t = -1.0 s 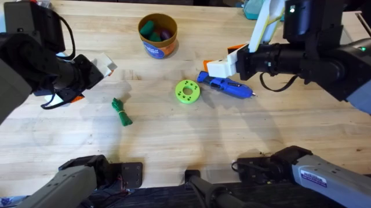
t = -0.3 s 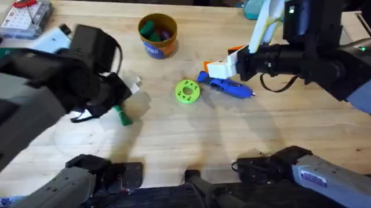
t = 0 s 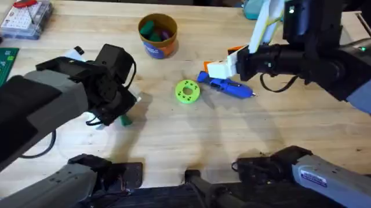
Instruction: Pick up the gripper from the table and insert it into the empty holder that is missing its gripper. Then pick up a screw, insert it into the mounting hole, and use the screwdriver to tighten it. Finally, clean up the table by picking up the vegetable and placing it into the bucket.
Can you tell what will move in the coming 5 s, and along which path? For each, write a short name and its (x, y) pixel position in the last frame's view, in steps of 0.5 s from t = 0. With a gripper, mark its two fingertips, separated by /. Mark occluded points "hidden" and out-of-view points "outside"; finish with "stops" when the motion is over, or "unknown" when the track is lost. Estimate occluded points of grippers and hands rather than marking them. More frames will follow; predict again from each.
green toy vegetable bundle: (122, 112) (123, 110) (124, 110) (124, 110) (122, 111) (133, 82) (149, 46) (159, 25) stops
left gripper: (134, 104)/(108, 120) (123, 106)/(118, 110) (123, 107)/(117, 111) (132, 101)/(108, 116) (125, 107)/(115, 113) (135, 79)/(129, 83) (149, 42)/(144, 46) (164, 18)/(145, 29) (163, 22)/(119, 34) (145, 62)/(97, 60) (141, 71)/(93, 67)
right gripper: (204, 63)/(228, 50) (204, 63)/(228, 50) (204, 63)/(228, 50) (204, 63)/(228, 50) (204, 63)/(228, 50) (204, 63)/(228, 50) (204, 63)/(228, 50) (204, 63)/(228, 50) (210, 62)/(235, 52) (223, 60)/(250, 52) (227, 59)/(254, 52)

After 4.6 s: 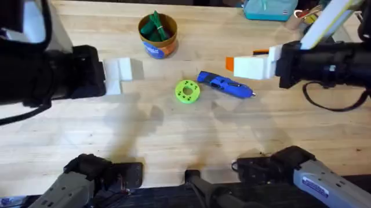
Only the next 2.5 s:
blue electric screwdriver: (226, 85) (226, 85) (226, 85) (229, 99) (231, 113) (233, 124)
left gripper: (141, 71)/(93, 67) (141, 71)/(93, 68) (141, 72)/(93, 68) (135, 68)/(91, 67) (130, 65)/(90, 65) (126, 62)/(89, 64)
right gripper: (226, 60)/(253, 52) (227, 59)/(254, 52) (227, 59)/(254, 52) (233, 61)/(260, 55) (239, 64)/(266, 58) (243, 66)/(271, 61)

